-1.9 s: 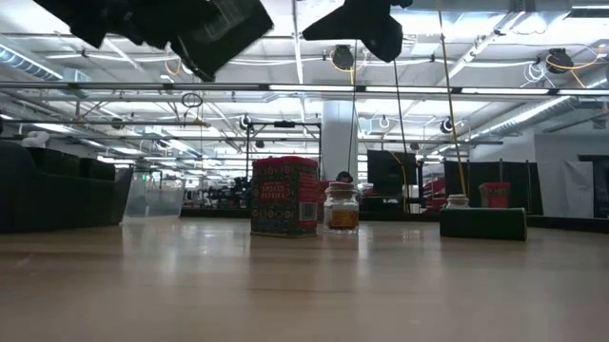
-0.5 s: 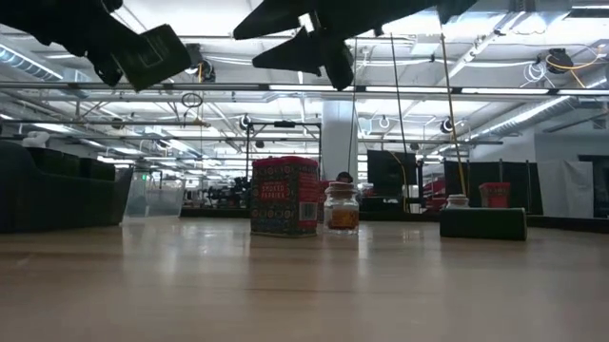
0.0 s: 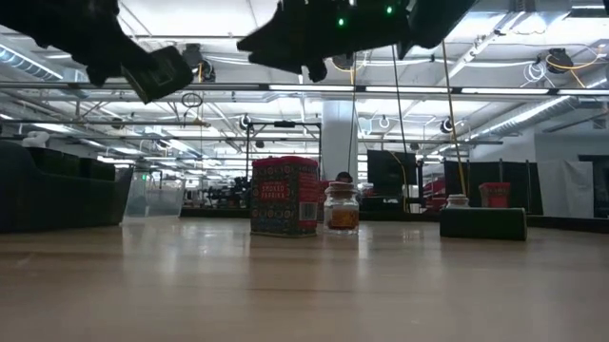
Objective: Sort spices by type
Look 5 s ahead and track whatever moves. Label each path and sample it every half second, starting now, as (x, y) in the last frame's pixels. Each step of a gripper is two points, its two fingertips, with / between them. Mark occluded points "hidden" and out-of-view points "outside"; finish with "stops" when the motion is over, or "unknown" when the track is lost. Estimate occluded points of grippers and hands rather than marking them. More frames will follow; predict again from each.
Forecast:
dark spice tin with label: (158, 74) (147, 82) (138, 78) (72, 48) (119, 38) (167, 27) (176, 22) (183, 19) (182, 10) (185, 11) (187, 14)
robot's left gripper: (159, 74)/(159, 67) (148, 80)/(151, 73) (139, 80)/(142, 70) (86, 57)/(78, 38) (145, 31)/(137, 15) (171, 30)/(164, 17) (184, 30)/(177, 19) (185, 18)/(177, 7) (185, 6)/outside (188, 8)/outside (191, 12)/(183, 2)
robot's right gripper: (238, 46)/(248, 57) (250, 67)/(260, 77) (254, 61)/(262, 71) (247, 49)/(248, 63) (227, 25)/(229, 44) (224, 4)/(231, 27) outside/(227, 24) outside/(228, 13) outside/(222, 20) outside/(220, 12) outside/(222, 18)

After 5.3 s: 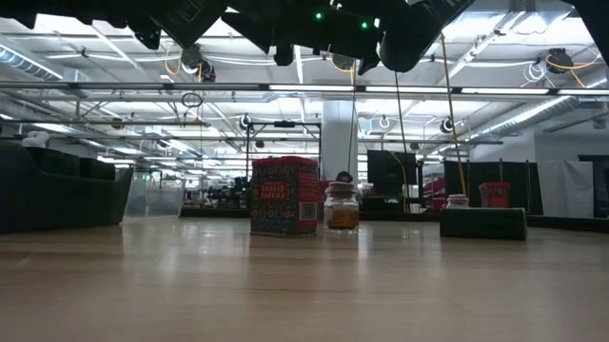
dark spice tin with label: (187, 13) (187, 13) (194, 15) (197, 13) (199, 18) (200, 31) (202, 50) (205, 74) (207, 92) stops
robot's left gripper: (190, 10)/outside (190, 10)/outside (193, 14)/(185, 3) (203, 9)/outside (203, 7)/outside (202, 27)/(194, 14) (196, 5)/outside (230, 33)/(215, 12) (230, 73)/(216, 57) (226, 57)/(214, 44) (221, 70)/(209, 56)
robot's right gripper: outside/(222, 15) outside/(222, 15) outside/(222, 14) outside/(220, 10) outside/(218, 9) (211, 6)/(215, 13) (210, 51)/(213, 58) (212, 67)/(215, 73) (215, 79)/(219, 84) stops

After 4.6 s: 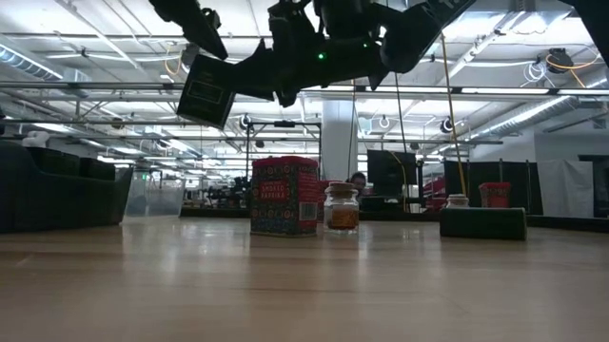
dark spice tin with label: (207, 92) (207, 92) (207, 92) (196, 95) (185, 97) (154, 98) (98, 101) (82, 116) (81, 118) (60, 128) (50, 138)
robot's left gripper: (224, 59)/(212, 45) (219, 72)/(206, 59) (218, 72)/(206, 60) (213, 71)/(206, 64) (208, 75)/(202, 67) (157, 66)/(161, 60) (98, 82)/(109, 79) (81, 93)/(94, 92) (84, 95)/(96, 95) (59, 109)/(68, 109) (58, 116)/(71, 117)
robot's right gripper: (215, 77)/(218, 82) (215, 77)/(218, 82) (215, 77)/(218, 82) (215, 77)/(218, 82) (214, 72)/(220, 81) (233, 95)/(239, 104) (234, 100)/(241, 109) (235, 102)/(241, 111) (238, 109)/(243, 116) stops

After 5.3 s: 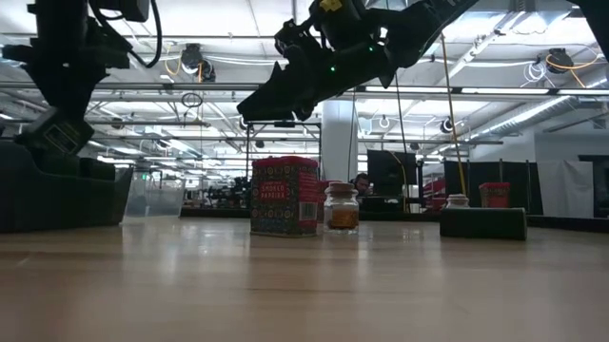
dark spice tin with label: (53, 139) (63, 142) (65, 177) stops
robot's left gripper: (60, 117)/(74, 119) (69, 119)/(83, 121) (68, 119)/(86, 121) (59, 120)/(77, 119) (90, 120)/(101, 117) (179, 89)/(182, 83) (187, 57)/(185, 51) (189, 61)/(184, 47) (197, 81)/(187, 66) (198, 87)/(186, 74) (196, 99)/(185, 87)
robot's right gripper: (238, 109)/(243, 116) (238, 109)/(243, 117) (238, 109)/(243, 117) (238, 109)/(243, 116) (241, 112)/(246, 120) (316, 103)/(318, 120) (431, 109)/(434, 128) (482, 131)/(479, 144) (493, 170)/(484, 176) (486, 199)/(480, 202) (484, 205)/(476, 204)

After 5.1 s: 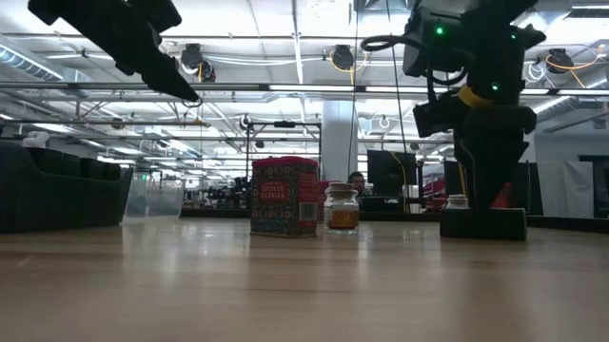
dark spice tin with gold base: (482, 223) (486, 224) (462, 202) (374, 101) (313, 3) (301, 15) (295, 12) (294, 11) (294, 11) (291, 14) (285, 23)
robot's left gripper: (196, 99)/(185, 87) (196, 99)/(184, 88) (201, 91)/(188, 77) (219, 45)/(194, 30) outside outside outside outside outside outside outside
robot's right gripper: (484, 210)/(477, 209) (503, 236)/(494, 231) (489, 229)/(482, 229) (390, 124)/(388, 140) outside/(292, 7) outside/(277, 42) outside/(272, 31) outside/(269, 28) outside/(270, 28) outside/(270, 27) outside/(270, 37)

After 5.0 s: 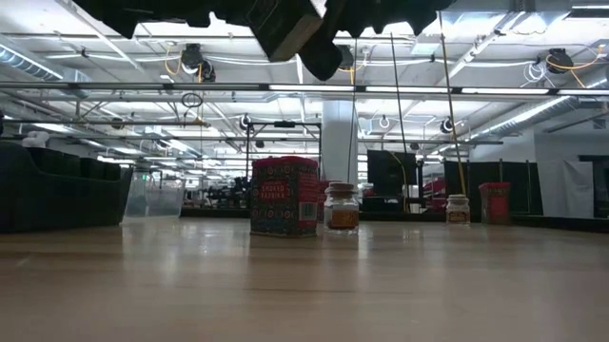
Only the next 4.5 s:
dark spice tin with gold base: (285, 23) (223, 44) (143, 80) (88, 93) (71, 94) (73, 109) (73, 125) (71, 135) (71, 137) (66, 141)
robot's left gripper: outside (243, 10)/outside (155, 82)/(156, 65) (88, 88)/(100, 75) (88, 76)/(101, 70) (87, 92)/(102, 91) (65, 115)/(81, 115) (70, 116)/(87, 117) (74, 116)/(91, 119) (65, 119)/(83, 121)
robot's right gripper: outside/(270, 37) (310, 47)/(304, 73) (312, 53)/(306, 77) (315, 56)/(305, 77) (316, 58)/(306, 78) (322, 64)/(311, 85) (331, 91)/(317, 107) (330, 91)/(317, 107) (334, 94)/(320, 110) (336, 96)/(320, 110)

